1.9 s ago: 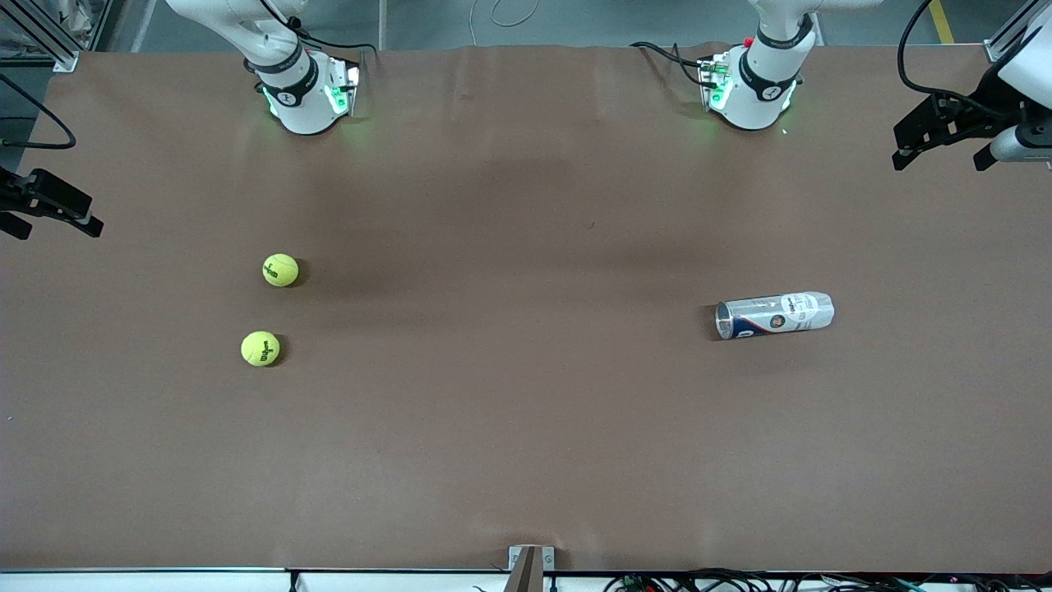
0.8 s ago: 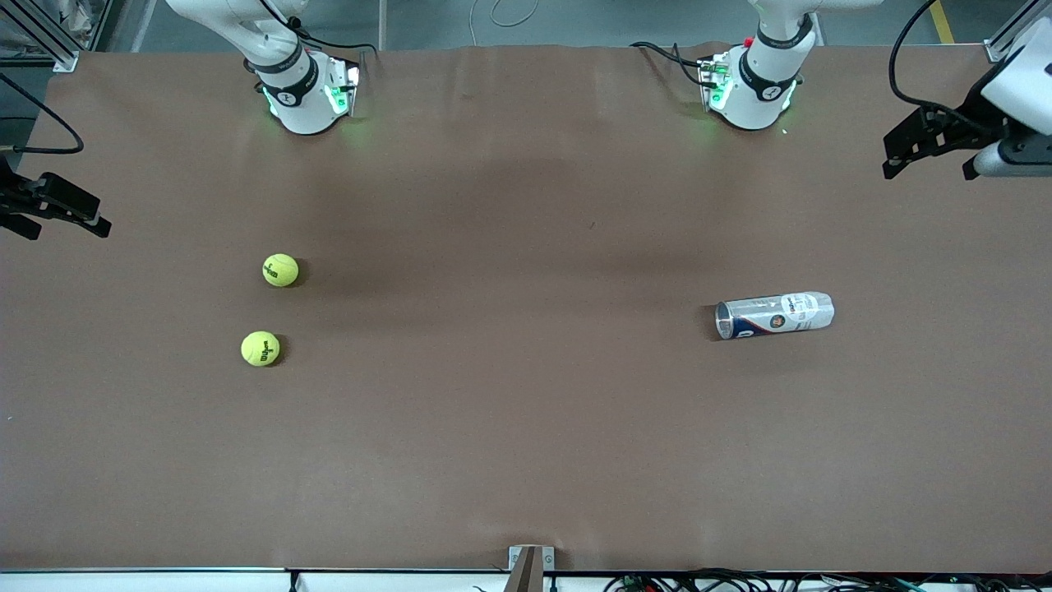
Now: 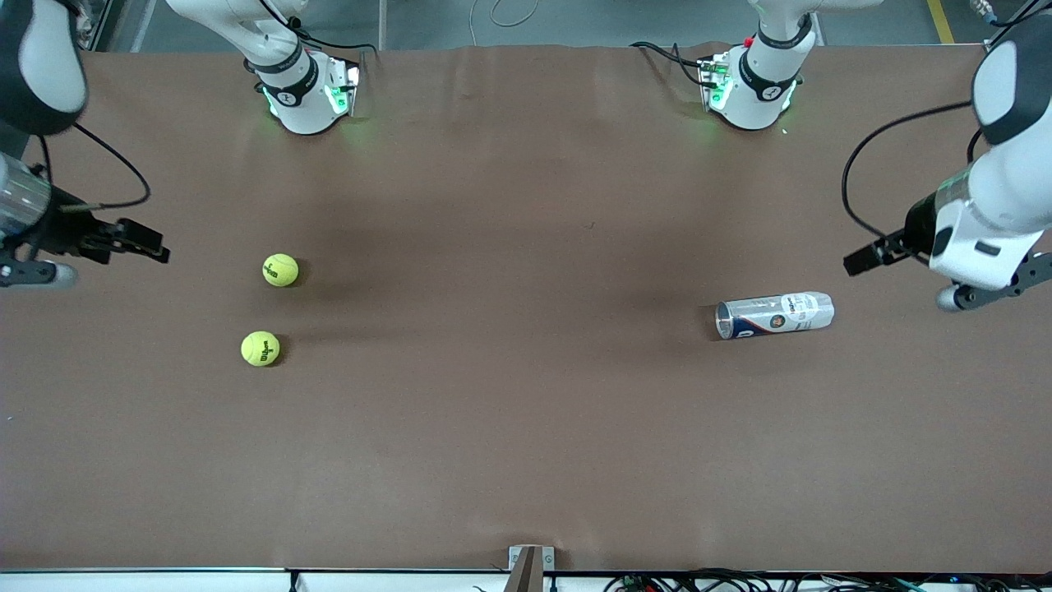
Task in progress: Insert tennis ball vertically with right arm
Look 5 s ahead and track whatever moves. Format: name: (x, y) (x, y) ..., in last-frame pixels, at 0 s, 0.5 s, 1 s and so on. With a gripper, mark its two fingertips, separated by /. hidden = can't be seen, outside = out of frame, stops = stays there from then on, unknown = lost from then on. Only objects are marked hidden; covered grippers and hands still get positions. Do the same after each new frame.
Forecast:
yellow tennis ball: (260, 349) (260, 349) (260, 349) (260, 349) (260, 349) (260, 349) (260, 349) (259, 349) (258, 351) (250, 364) (254, 374)
clear tennis ball can: (774, 314) (774, 314) (774, 314) (774, 314) (774, 314) (774, 314) (774, 314) (771, 316) (764, 319) (729, 328) (638, 318)
robot's left gripper: (851, 268)/(908, 246) (827, 308)/(861, 264) (808, 337)/(822, 288) (798, 339)/(801, 292) (787, 340)/(786, 296) (780, 335)/(780, 292) (777, 330)/(776, 296) (778, 332)/(777, 297) (780, 339)/(779, 306) (728, 348)/(728, 312) (640, 337)/(641, 299)
robot's right gripper: (109, 258)/(164, 257) (187, 283)/(233, 282) (219, 301)/(263, 299) (232, 314)/(276, 312) (231, 336)/(274, 331) (236, 346)/(279, 340) (237, 351)/(280, 345) (239, 354)/(280, 347) (245, 355)/(274, 350) (234, 372)/(265, 366) (236, 382)/(269, 378)

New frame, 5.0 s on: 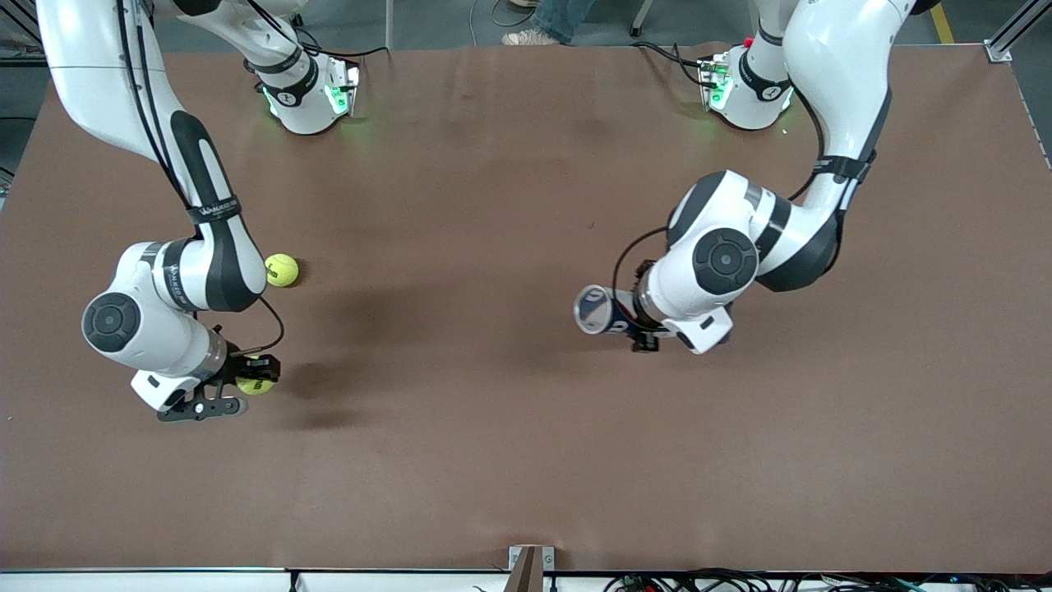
yellow tennis ball: (255, 375) (300, 339) (381, 310) (407, 303) (426, 314) (429, 321) (438, 316) (449, 327) (443, 318) (438, 307) (436, 303)
clear tennis ball can: (631, 317) (542, 313) (498, 333) (471, 332) (454, 326) (452, 326) (452, 326) (451, 324) (443, 313) (438, 302) (436, 298)
robot's left gripper: (633, 335)/(635, 297) (546, 332)/(547, 294) (499, 356)/(496, 319) (472, 356)/(467, 321) (457, 348)/(451, 313) (456, 348)/(449, 314) (456, 349)/(450, 314) (456, 349)/(451, 315) (446, 338)/(445, 304) (440, 326)/(441, 293) (437, 323)/(438, 289)
robot's right gripper: (239, 381)/(272, 377) (289, 341)/(324, 340) (370, 309)/(403, 315) (393, 302)/(426, 312) (412, 313)/(444, 324) (414, 318)/(446, 329) (405, 314)/(450, 330) (324, 304)/(374, 317) (219, 288)/(266, 293) (241, 266)/(282, 268) (243, 256)/(283, 257)

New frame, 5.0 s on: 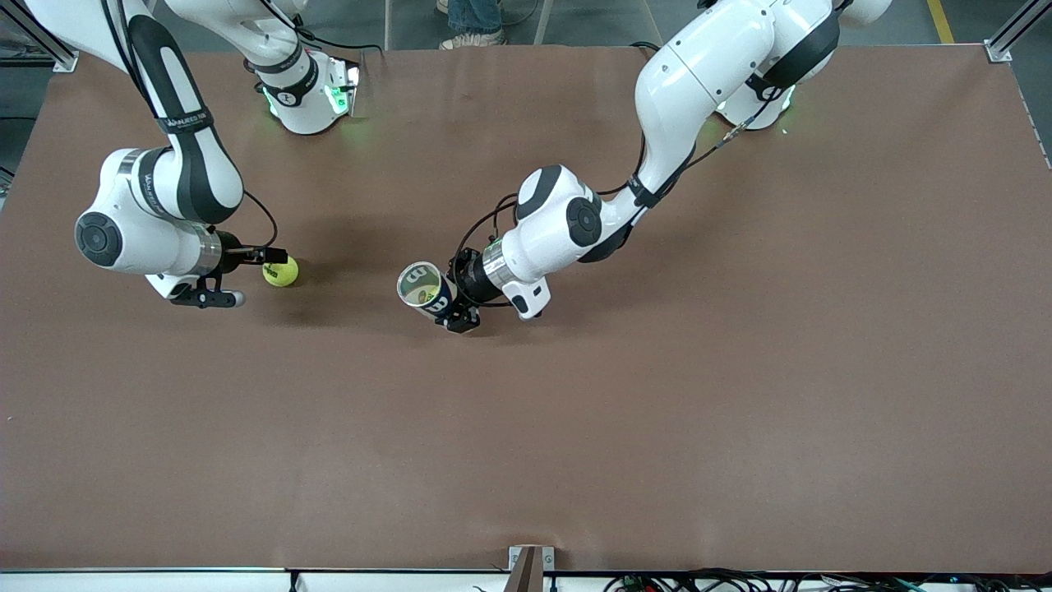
yellow tennis ball: (281, 270) (281, 270) (281, 270) (280, 270) (278, 266) (266, 233) (294, 230) (346, 245) (399, 261) (411, 267) (416, 272)
robot's left gripper: (437, 323)/(438, 289) (438, 323)/(438, 290) (437, 323)/(437, 289) (431, 317)/(433, 283) (425, 305)/(429, 271) stops
robot's right gripper: (244, 256)/(283, 257) (254, 261)/(293, 263) (258, 268)/(296, 270) (263, 268)/(295, 270) (266, 264)/(293, 266) (220, 226)/(253, 225) (311, 209)/(347, 214) (369, 228)/(403, 238) (387, 254)/(420, 265) (384, 255)/(427, 269) (333, 230)/(384, 247)

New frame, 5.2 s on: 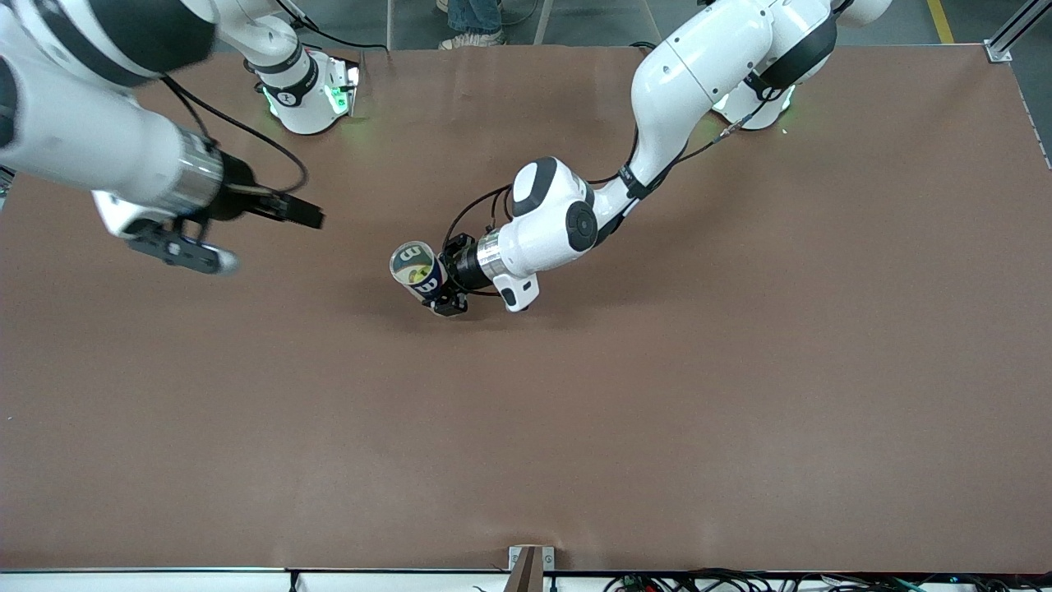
yellow tennis ball: (427, 288) (435, 296) (439, 299) (446, 305) stops
yellow tennis ball: (419, 275) (426, 281) (429, 283) (438, 288) stops
robot's left gripper: (425, 303)/(429, 269) (425, 307)/(429, 273) (425, 307)/(429, 274) (437, 314)/(440, 281) (439, 317)/(443, 275) (441, 316)/(445, 275) (449, 318)/(453, 278) (465, 332)/(468, 291) (520, 360)/(528, 321) (622, 386)/(646, 351) (704, 371)/(742, 343)
robot's right gripper: (268, 206)/(321, 221) (109, 190)/(165, 197) (76, 195)/(138, 200) (72, 202)/(139, 203) (71, 202)/(137, 203) (70, 203)/(137, 203) (73, 204)/(139, 204) (66, 212)/(134, 213) (64, 226)/(131, 227) (53, 232)/(122, 233) (53, 252)/(123, 253)

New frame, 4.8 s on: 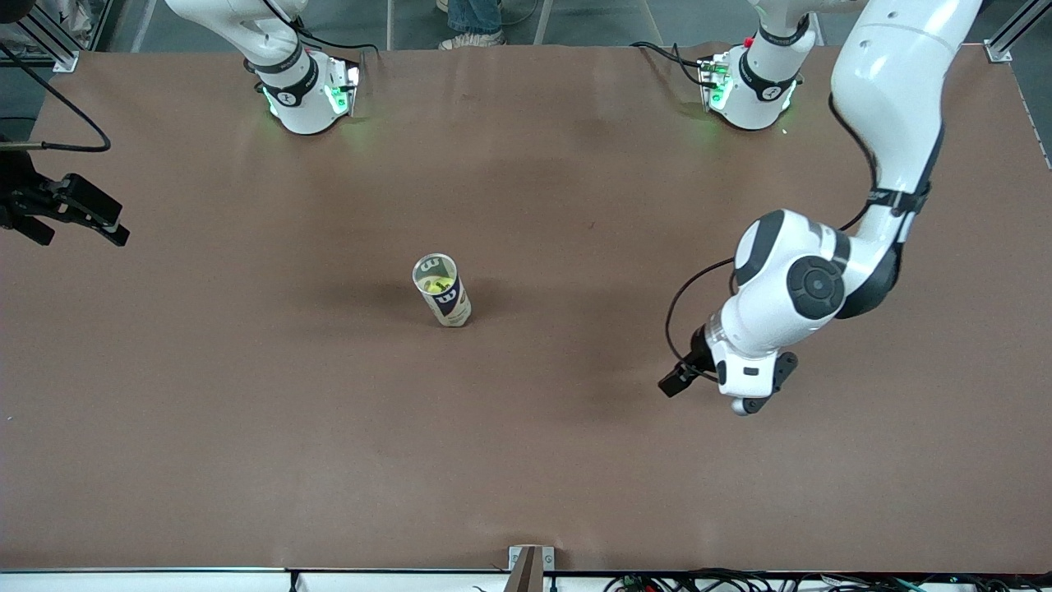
robot's left gripper: (662, 387)/(693, 355) (756, 343)/(803, 320) (813, 292)/(871, 276) (864, 222)/(928, 210) (866, 188)/(936, 187) (883, 166)/(956, 168) (893, 154)/(967, 153) (906, 150)/(983, 147) (907, 141)/(984, 138) stops

